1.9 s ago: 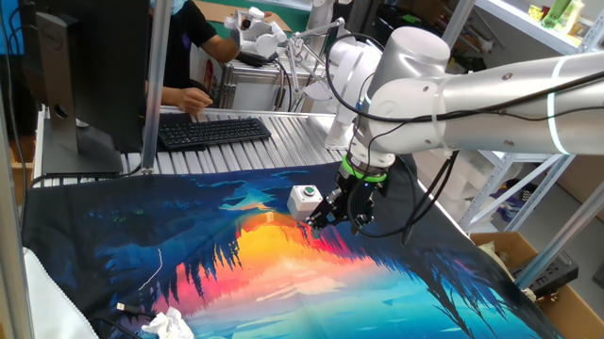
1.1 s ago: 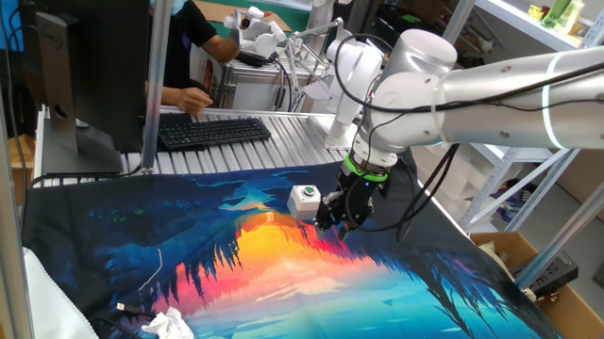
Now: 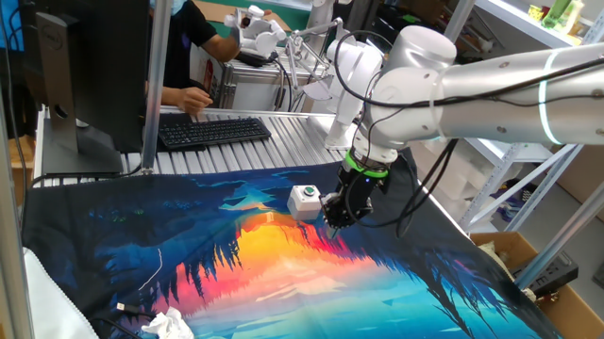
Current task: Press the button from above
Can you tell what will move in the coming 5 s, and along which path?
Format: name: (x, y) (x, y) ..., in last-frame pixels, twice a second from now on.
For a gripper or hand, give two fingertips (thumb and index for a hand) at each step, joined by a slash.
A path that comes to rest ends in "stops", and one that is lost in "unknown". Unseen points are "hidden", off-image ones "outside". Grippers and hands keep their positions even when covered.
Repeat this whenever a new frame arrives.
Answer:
gripper: (330, 235)/(330, 235) (329, 228)/(329, 228) (329, 221)/(329, 221) (329, 214)/(329, 214) (331, 210)/(331, 210) (331, 208)/(331, 208) (330, 209)/(330, 209) (328, 210)/(328, 210) stops

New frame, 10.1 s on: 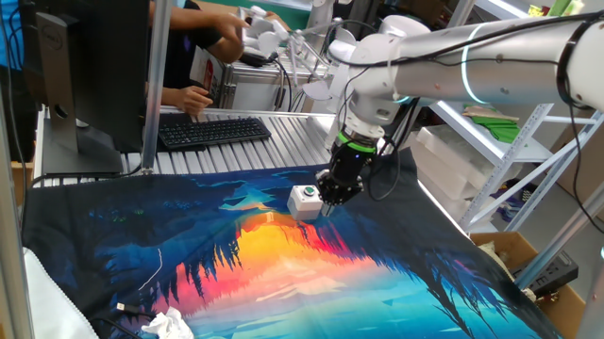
gripper: (325, 213)/(325, 213) (324, 213)/(324, 213) (325, 213)/(325, 213) (325, 212)/(325, 212) (324, 212)/(324, 212) (325, 212)/(325, 212) (325, 212)/(325, 212) (325, 212)/(325, 212) (325, 211)/(325, 211) (325, 206)/(325, 206) (324, 200)/(324, 200)

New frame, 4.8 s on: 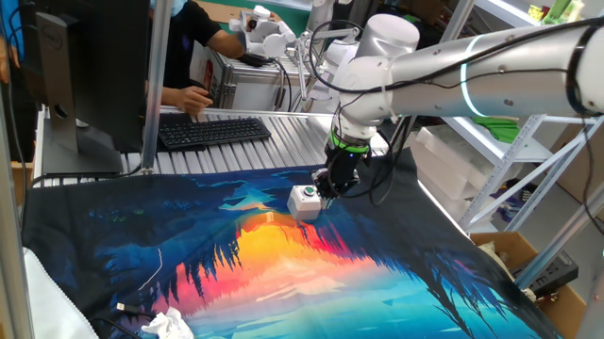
gripper: (324, 204)/(324, 204) (322, 195)/(322, 195) (314, 184)/(314, 184) (317, 179)/(317, 179) (320, 179)/(320, 179) (318, 176)/(318, 176) (314, 176)/(314, 176) (313, 178)/(313, 178) (312, 179)/(312, 179) (311, 183)/(311, 183) (311, 184)/(311, 184)

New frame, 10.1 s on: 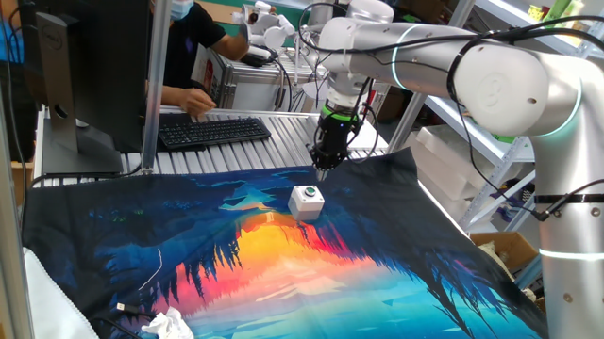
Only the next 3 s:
human hand on the left: (208, 98)/(215, 105) (221, 98)/(230, 105) (229, 104)/(241, 111) (236, 109)/(249, 117) stops

